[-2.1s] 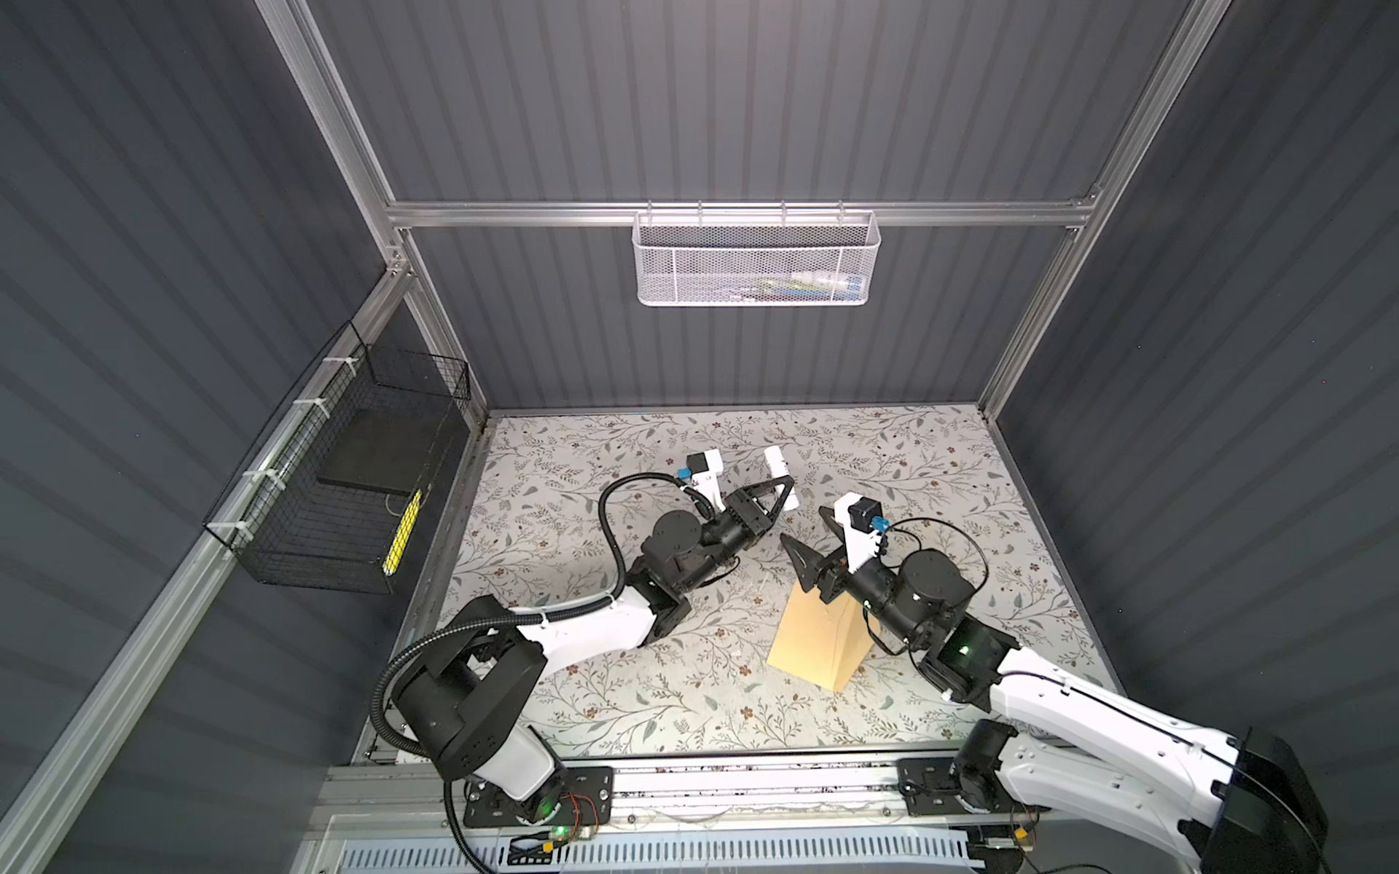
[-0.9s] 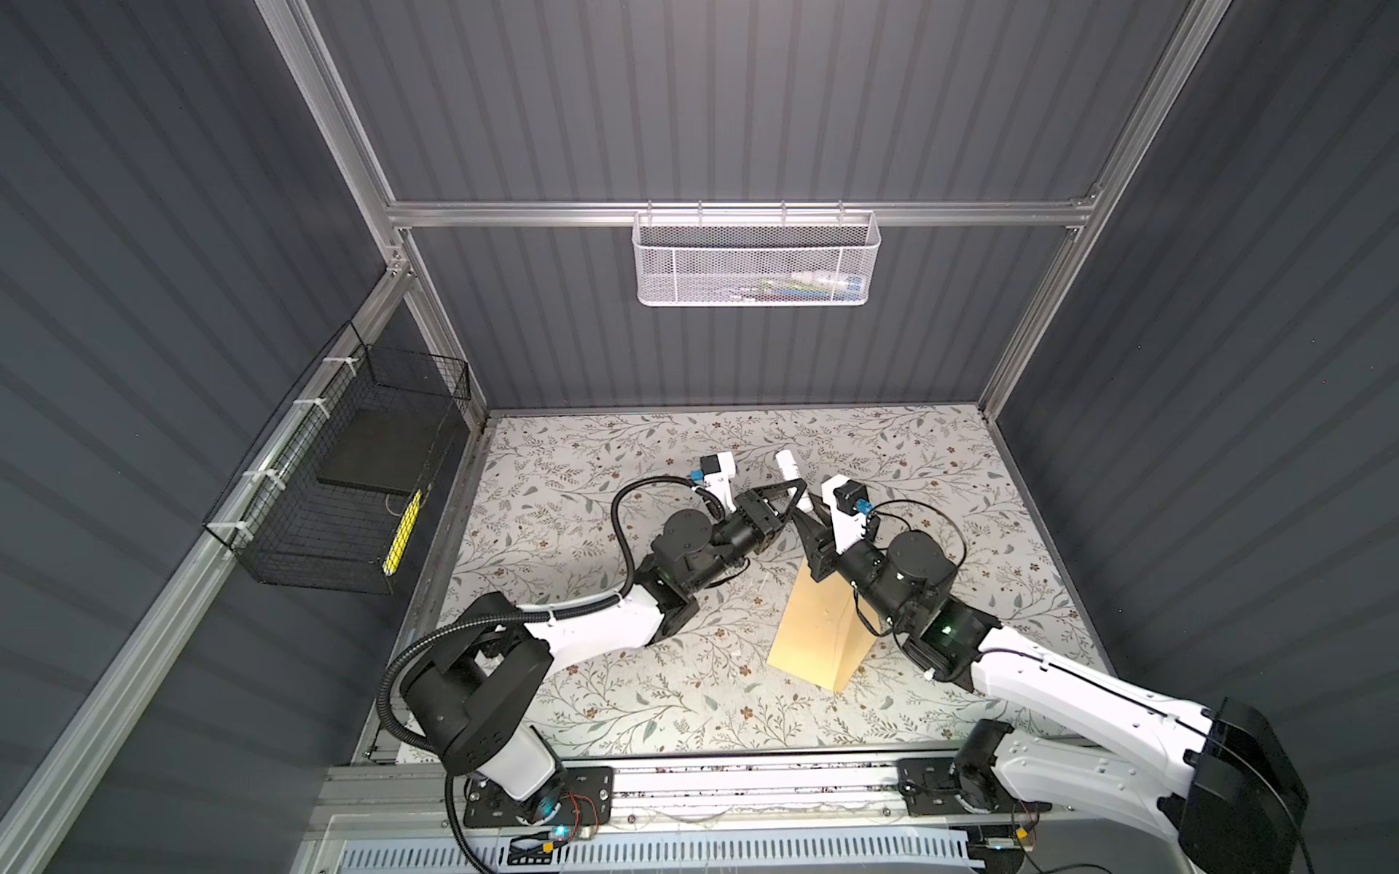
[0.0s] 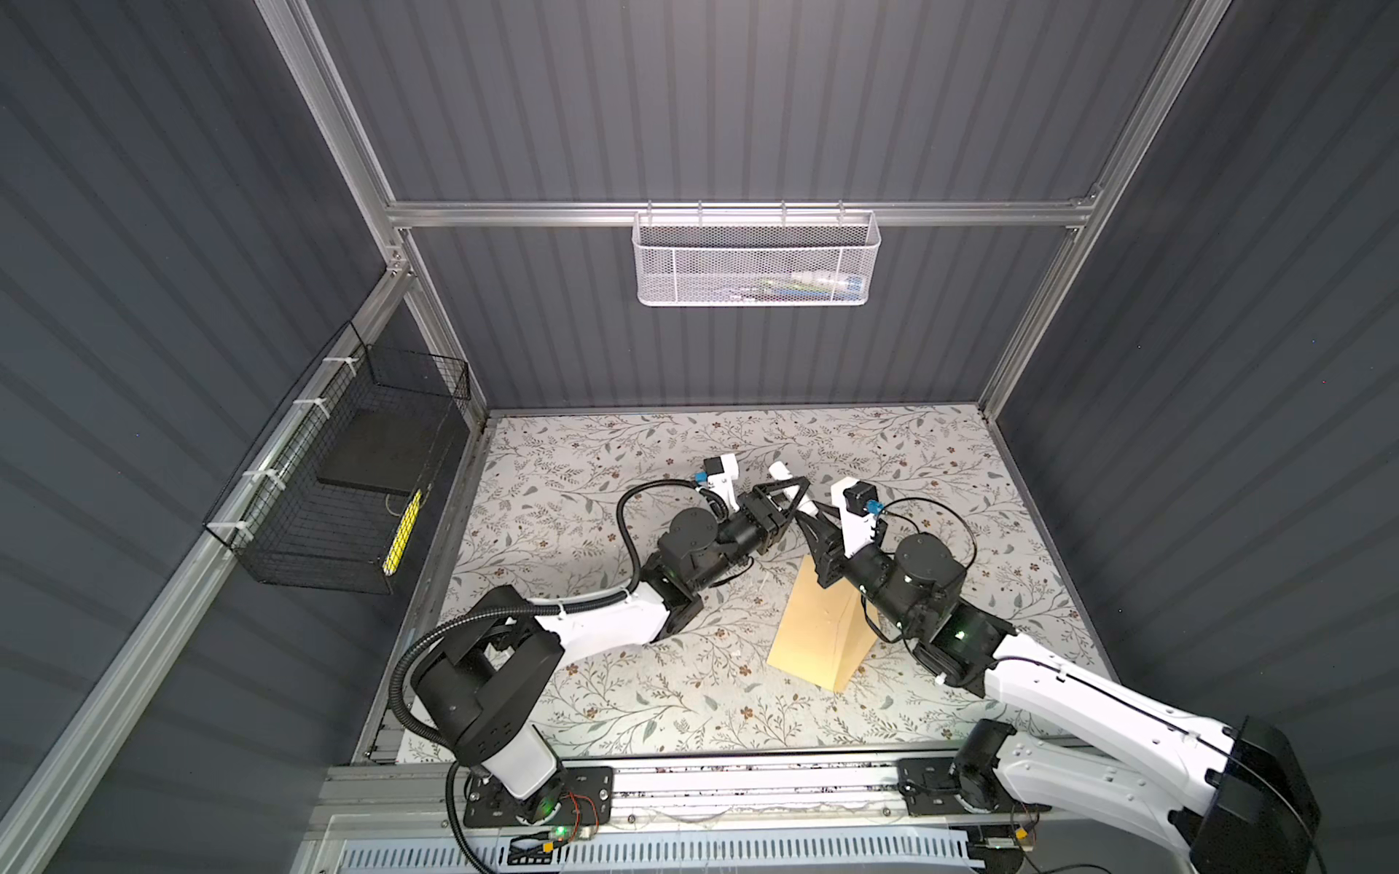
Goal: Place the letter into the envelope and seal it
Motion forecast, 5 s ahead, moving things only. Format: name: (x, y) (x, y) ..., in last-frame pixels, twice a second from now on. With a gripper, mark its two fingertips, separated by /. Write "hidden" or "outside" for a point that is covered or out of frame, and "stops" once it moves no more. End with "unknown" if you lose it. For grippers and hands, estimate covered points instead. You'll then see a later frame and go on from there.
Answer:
white glue stick: (796, 489) (796, 489) (793, 500) (782, 526) (769, 550) (769, 534) (760, 482) stops
robot's left gripper: (801, 491)/(806, 480) (804, 485)/(806, 479) (801, 489)/(811, 488) (781, 526)/(791, 536) (774, 548)/(780, 561) (776, 521)/(784, 533) (770, 468)/(777, 465) stops
robot's right gripper: (797, 512)/(808, 504) (798, 514)/(810, 508) (819, 525)/(868, 507) (849, 496)/(884, 498) (810, 536)/(835, 540) (802, 557)/(824, 557) (784, 581)/(815, 536) (759, 526)/(802, 488) (765, 506)/(791, 484) (760, 508)/(781, 489) (764, 496)/(776, 485)

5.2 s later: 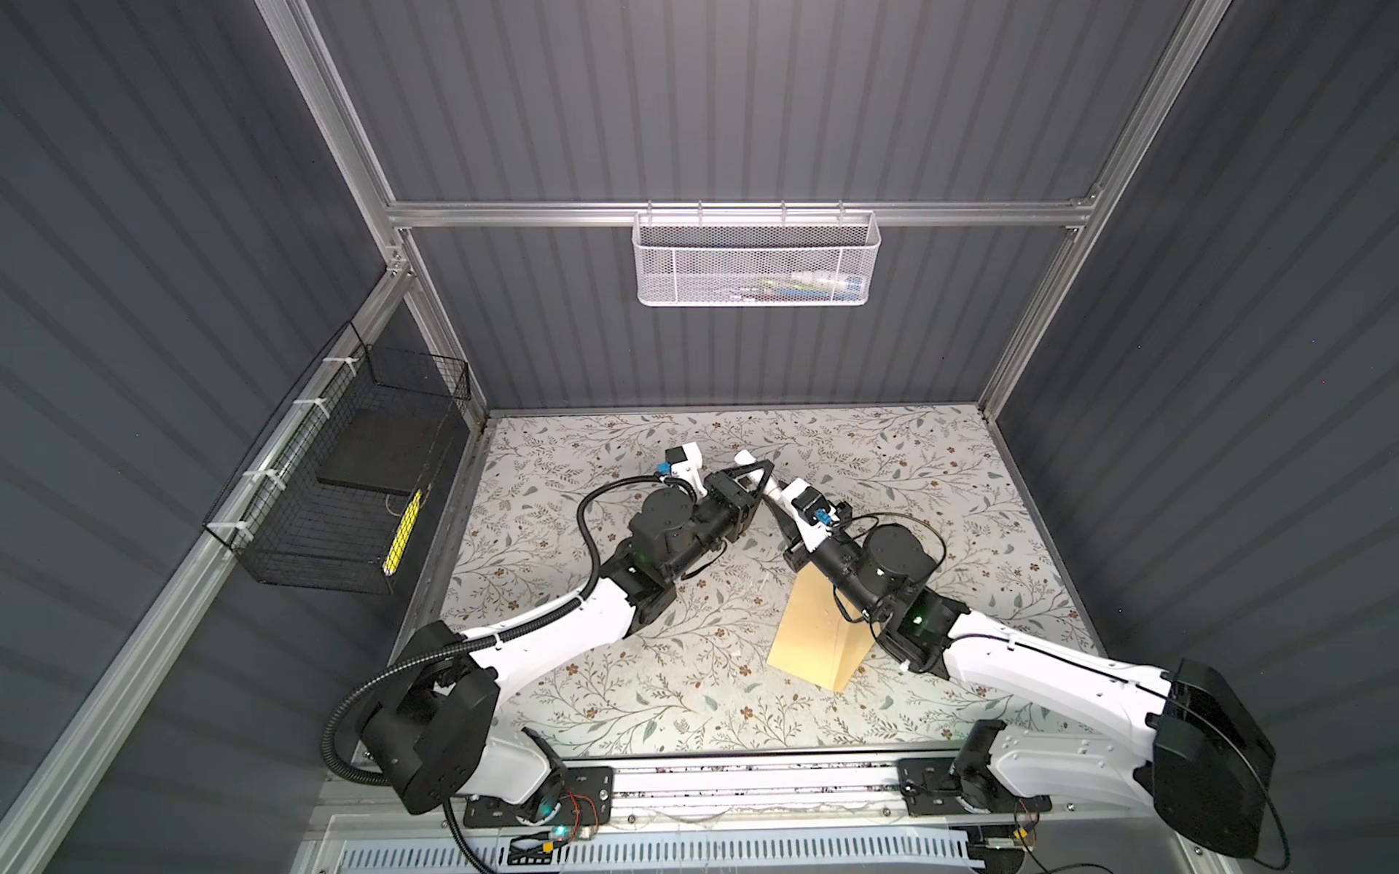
white glue stick: (761, 476) (762, 455) (765, 441) (767, 449) (756, 452) stops
robot's left gripper: (771, 474)/(773, 465) (774, 452)/(774, 445) (780, 432)/(779, 428) (770, 437)/(770, 433) (767, 446)/(768, 439) (769, 450)/(770, 443) (769, 451)/(771, 444) (766, 447)/(767, 439) (767, 432)/(768, 427) (772, 436)/(775, 432) (758, 436)/(763, 431)
robot's right gripper: (764, 495)/(776, 485) (769, 471)/(780, 465) (774, 453)/(781, 459) (818, 466)/(842, 467) (775, 522)/(817, 476) (758, 494)/(787, 463) (761, 482)/(778, 465) (762, 475)/(774, 465) (768, 458)/(774, 460) (784, 441)/(780, 468) (816, 476)/(838, 471)

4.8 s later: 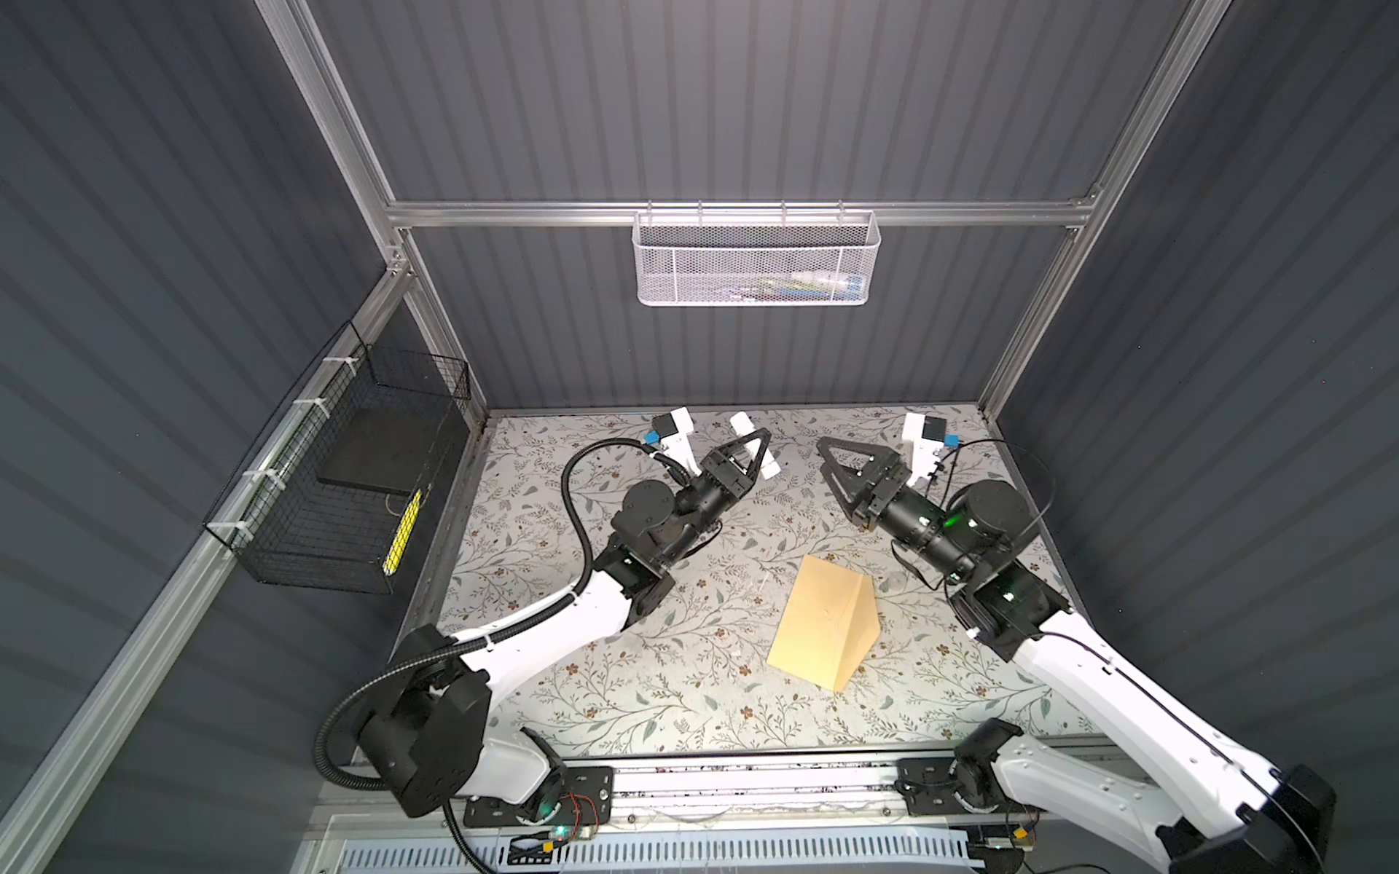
robot's right gripper: (818, 447)/(821, 466) (785, 524)/(831, 479) (750, 509)/(795, 456) (751, 494)/(787, 453) (748, 485)/(770, 461) (747, 479)/(765, 459) (751, 471)/(764, 458) (755, 465)/(766, 458) (773, 467)/(774, 474) (809, 437)/(804, 467) (810, 493)/(851, 467)

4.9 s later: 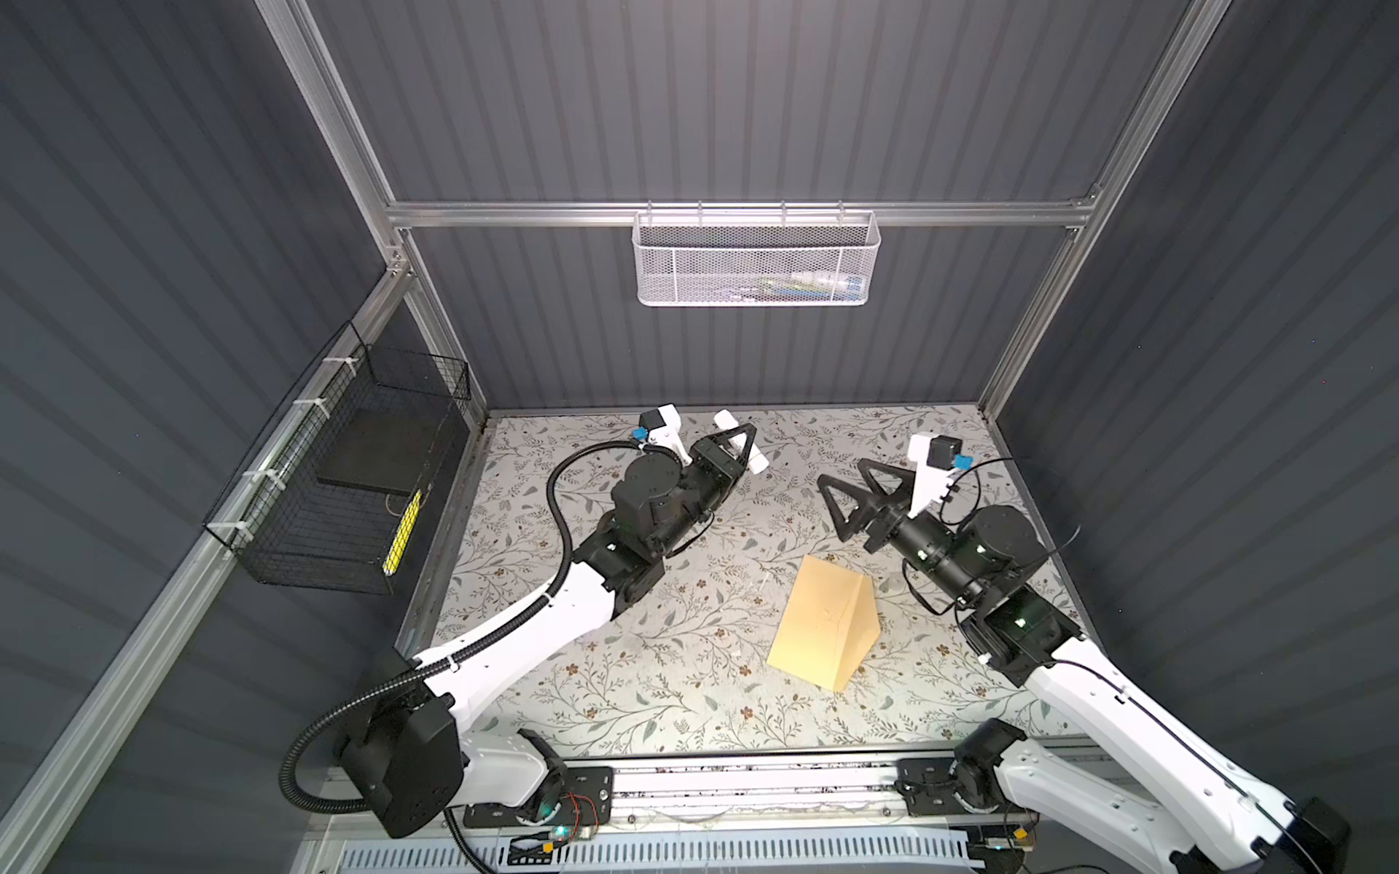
robot's right gripper: (820, 481)/(857, 463) (755, 511)/(798, 464) (757, 478)/(781, 456) (756, 474)/(775, 457) (762, 467)/(775, 457) (769, 454)/(779, 450) (789, 442)/(787, 466) (828, 475)/(853, 470) (760, 511)/(793, 476) (758, 480)/(784, 456) (759, 472)/(780, 454)

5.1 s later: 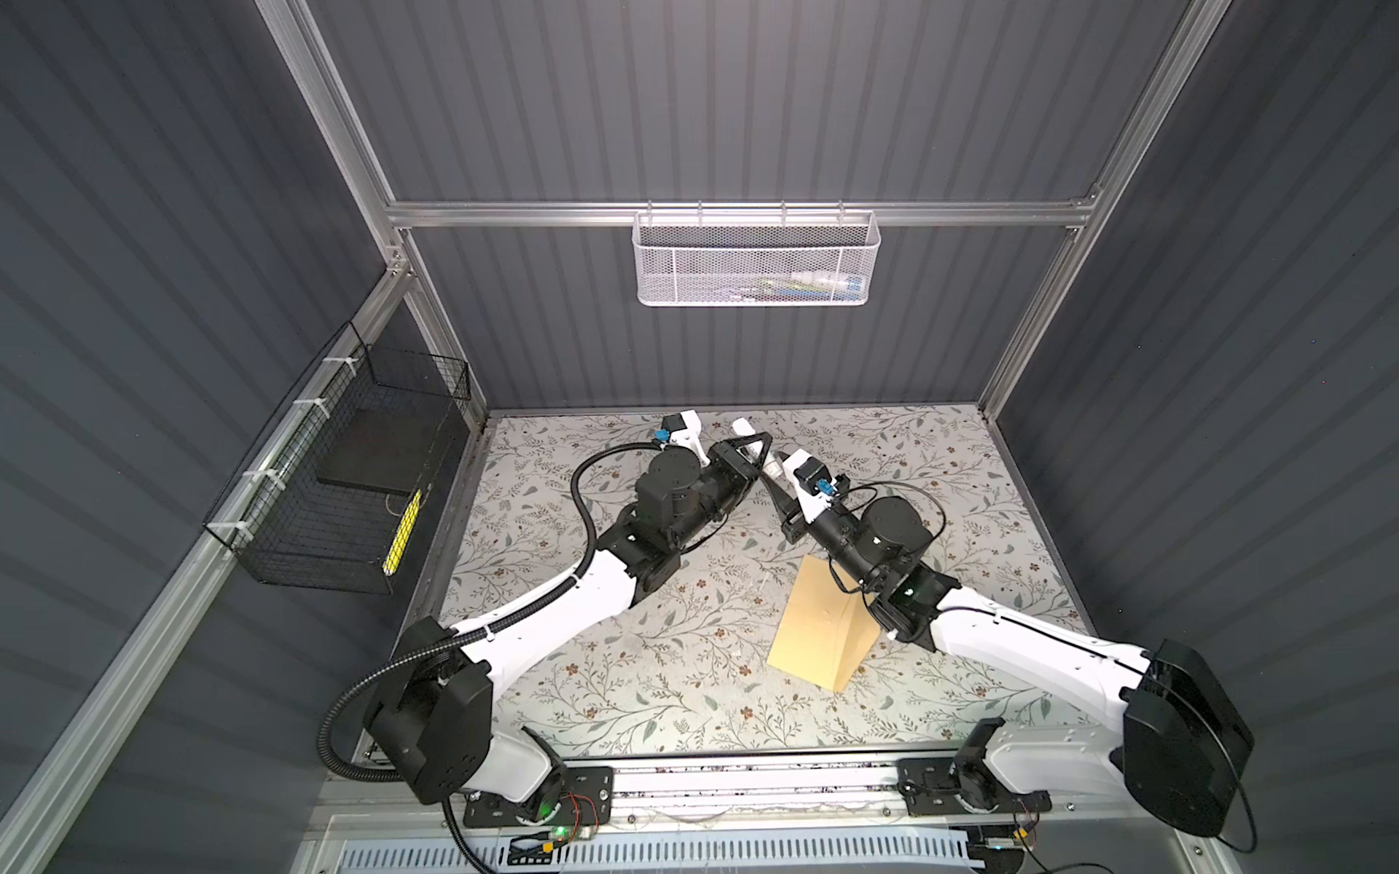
robot's right gripper: (759, 471)/(778, 455) (760, 463)/(772, 453) (769, 456)/(772, 462) (811, 433)/(806, 461) (769, 500)/(812, 460) (750, 490)/(782, 453) (761, 467)/(784, 444) (764, 463)/(775, 452) (768, 448)/(779, 441) (795, 448)/(796, 456) (833, 456)/(854, 460)

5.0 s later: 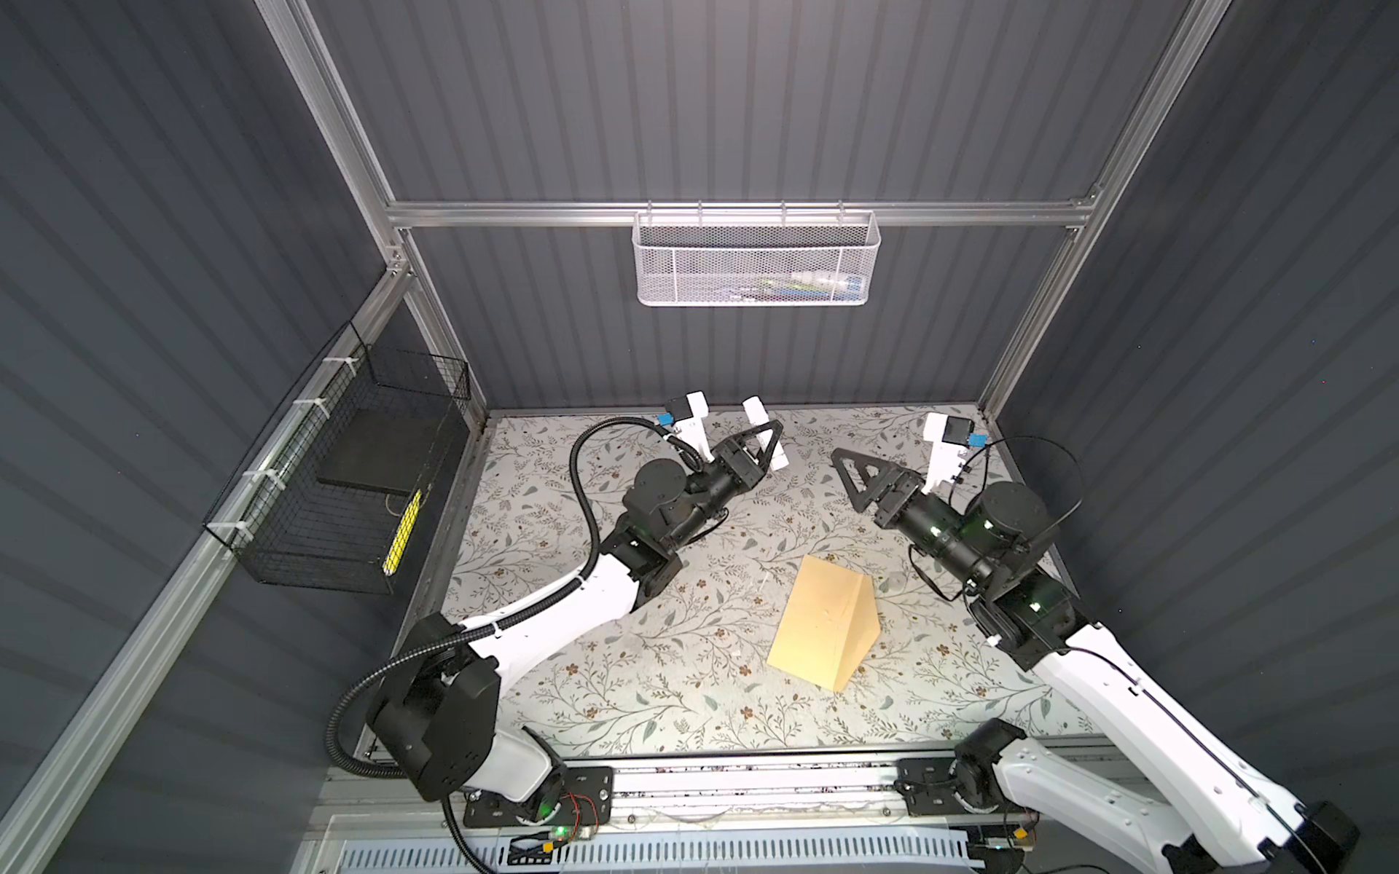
white glue stick: (765, 433) (768, 433) (770, 434) (772, 435) (773, 437) (787, 448) (804, 461) (826, 494) (831, 548) (822, 554) (816, 551)
robot's left gripper: (775, 429)/(781, 425) (777, 424)/(785, 427) (783, 428)/(788, 425) (786, 431)/(789, 426) (787, 434)/(789, 428) (786, 437)/(789, 430) (762, 447)/(784, 429) (736, 423)/(784, 462) (806, 516)/(804, 585) (813, 521)/(812, 562) (818, 535)/(817, 554)
robot's right gripper: (833, 456)/(854, 460) (805, 518)/(837, 479) (772, 504)/(804, 463) (767, 476)/(804, 445) (772, 469)/(804, 443) (772, 460)/(786, 449) (796, 473)/(809, 463) (829, 509)/(840, 500) (828, 549)/(838, 541) stops

